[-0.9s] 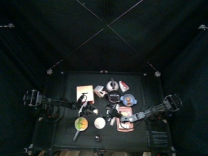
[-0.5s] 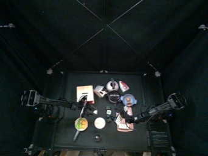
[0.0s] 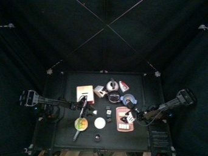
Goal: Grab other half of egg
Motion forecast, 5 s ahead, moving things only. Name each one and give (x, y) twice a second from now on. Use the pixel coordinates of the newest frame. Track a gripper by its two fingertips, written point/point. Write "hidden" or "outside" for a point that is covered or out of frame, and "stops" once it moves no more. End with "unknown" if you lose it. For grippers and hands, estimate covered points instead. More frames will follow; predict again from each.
right gripper: (125, 114)/(120, 119) (128, 114)/(120, 123) (125, 114)/(122, 120) (130, 114)/(126, 121) (134, 115)/(131, 123) (133, 116)/(130, 125) (132, 117)/(130, 126) stops

